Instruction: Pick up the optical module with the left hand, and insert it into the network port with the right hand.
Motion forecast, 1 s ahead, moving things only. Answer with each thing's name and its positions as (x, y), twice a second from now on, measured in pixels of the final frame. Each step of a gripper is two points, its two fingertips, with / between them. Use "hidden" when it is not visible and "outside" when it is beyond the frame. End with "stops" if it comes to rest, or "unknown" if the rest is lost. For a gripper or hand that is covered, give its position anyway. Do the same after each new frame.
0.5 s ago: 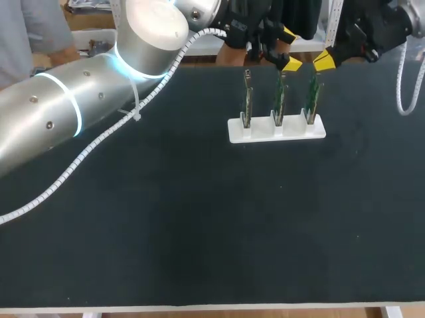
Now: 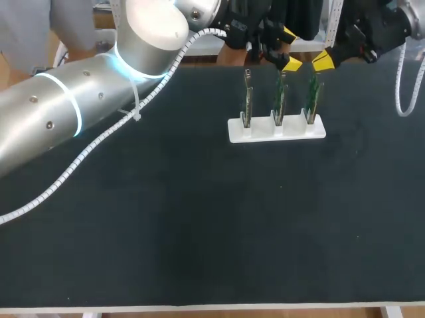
robot's right gripper: (314, 66)/(314, 66) (313, 63)/(313, 63) (313, 53)/(313, 53)

